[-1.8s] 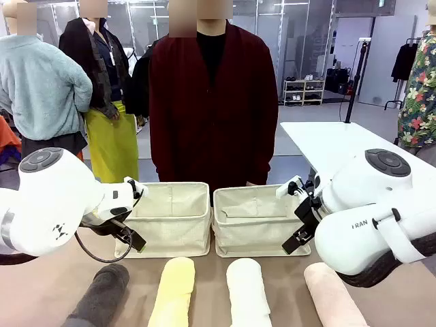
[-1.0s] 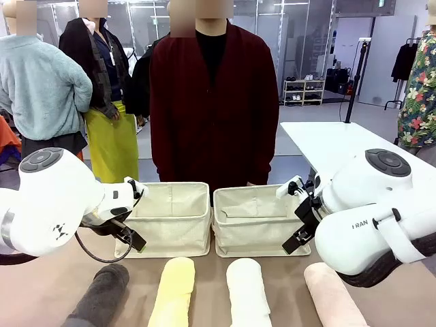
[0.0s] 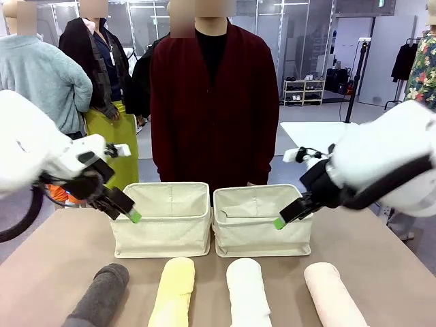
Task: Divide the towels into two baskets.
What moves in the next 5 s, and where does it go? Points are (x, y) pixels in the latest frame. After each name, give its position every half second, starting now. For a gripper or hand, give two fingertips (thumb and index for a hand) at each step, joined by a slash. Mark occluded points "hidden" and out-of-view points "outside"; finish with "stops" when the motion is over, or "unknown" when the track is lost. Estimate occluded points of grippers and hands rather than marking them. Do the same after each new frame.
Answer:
hand on the left: outside outside outside outside (181, 196)/(175, 206) (176, 165)/(167, 172) (178, 165)/(168, 176) (175, 167)/(164, 182) (171, 167)/(161, 182) (168, 167)/(158, 182) (165, 167)/(156, 183)
robot's left gripper: (137, 218)/(119, 215) (66, 187)/(71, 206) outside outside outside outside outside outside outside (64, 233)/(46, 246) (83, 270)/(60, 273)
robot's right gripper: (298, 217)/(278, 224) (339, 207)/(336, 190) (426, 213)/(429, 185) outside stops

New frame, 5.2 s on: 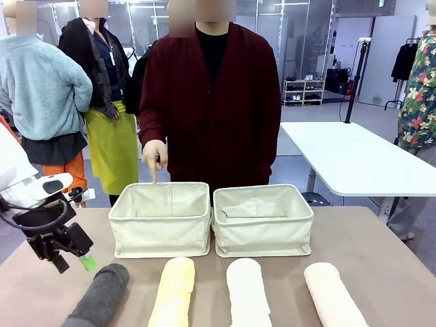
dark gray rolled towel: (96, 301) (96, 301) (96, 301) (97, 302) (96, 300) (82, 291) (95, 266) (107, 258) (110, 252) (134, 195) (152, 181)
robot's left gripper: (90, 270)/(66, 272) (104, 273)/(78, 275) (109, 289)/(82, 291) (105, 309)/(102, 309) (110, 304)/(103, 304) (98, 296)/(89, 292) (110, 272)/(108, 260) (117, 268)/(122, 254) (119, 260)/(124, 247) (142, 191)/(147, 181) (152, 188)/(160, 177)

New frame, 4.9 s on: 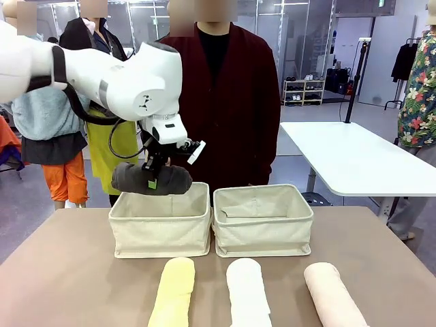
dark gray rolled towel: (151, 179) (154, 187) (161, 224) stops
hand on the left: (166, 166)/(157, 183) (182, 171)/(170, 183) outside outside outside outside outside outside outside (191, 195)/(184, 206) (190, 194)/(183, 205)
hand on the right: outside outside outside outside outside outside outside outside (255, 195)/(261, 206) (257, 156)/(261, 168) (261, 171)/(269, 187)
robot's left gripper: (153, 186)/(159, 177) (153, 192)/(162, 180) (153, 198)/(163, 179) (154, 198)/(164, 179) (153, 198)/(164, 179) (131, 187)/(136, 168) (62, 197)/(69, 191) outside outside outside outside

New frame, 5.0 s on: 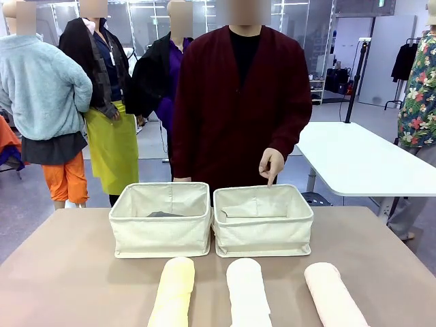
pale pink rolled towel: (335, 300) (335, 300) (335, 300) (335, 300) (335, 300) (334, 301) (333, 302) (336, 302) (338, 294) (316, 269) (307, 247)
hand on the left: (190, 194)/(183, 205) (188, 195)/(181, 206) (177, 196)/(170, 207) outside outside outside outside outside outside outside outside
hand on the right: (261, 171)/(269, 187) (258, 170)/(266, 187) (252, 170)/(261, 187) (250, 171)/(260, 188) (249, 172)/(260, 189) stops
robot's right gripper: outside (430, 214)/(421, 189) (382, 244)/(356, 227) (365, 267)/(333, 256) (360, 283)/(326, 275) (354, 289)/(321, 283) (335, 301)/(321, 299) (330, 300)/(322, 299) (336, 288)/(324, 290) (297, 255)/(291, 263) (293, 258)/(291, 268)

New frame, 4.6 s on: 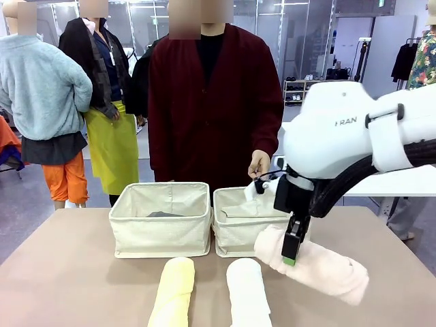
pale pink rolled towel: (311, 264) (306, 243) (300, 221) (288, 203) (269, 201) (262, 212) (258, 225) stops
hand on the right: (251, 173)/(262, 191) (250, 173)/(262, 191) (250, 174)/(262, 191) (250, 174)/(262, 191) (250, 173)/(260, 189) (252, 179)/(259, 192) (255, 196)/(261, 206) outside outside outside (247, 196)/(252, 207)
robot's right gripper: (293, 257)/(288, 266) (294, 258)/(291, 268) (289, 238)/(288, 248) (271, 197)/(272, 205) (256, 198)/(256, 205) (254, 199)/(255, 214) (253, 193)/(255, 209) (253, 194)/(254, 210) (253, 194)/(254, 210) (247, 190)/(247, 204) (272, 204)/(267, 212)

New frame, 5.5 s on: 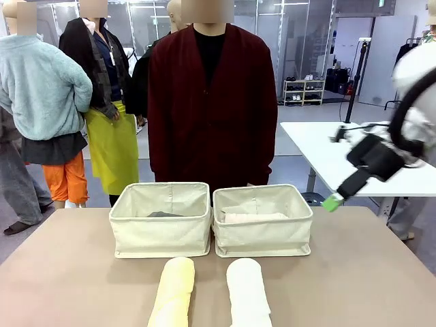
hand on the left: outside outside (181, 193)/(174, 204) (177, 186)/(168, 200) (173, 178)/(163, 195) (170, 173)/(161, 191) (168, 170)/(159, 189) (161, 169)/(154, 188) (158, 171)/(153, 189) stops
robot's left gripper: outside outside outside outside outside outside outside outside (50, 241)/(40, 257) (116, 245)/(96, 258) (169, 280)/(143, 290)
robot's right gripper: (333, 210)/(331, 208) (420, 235)/outside outside outside outside outside stops

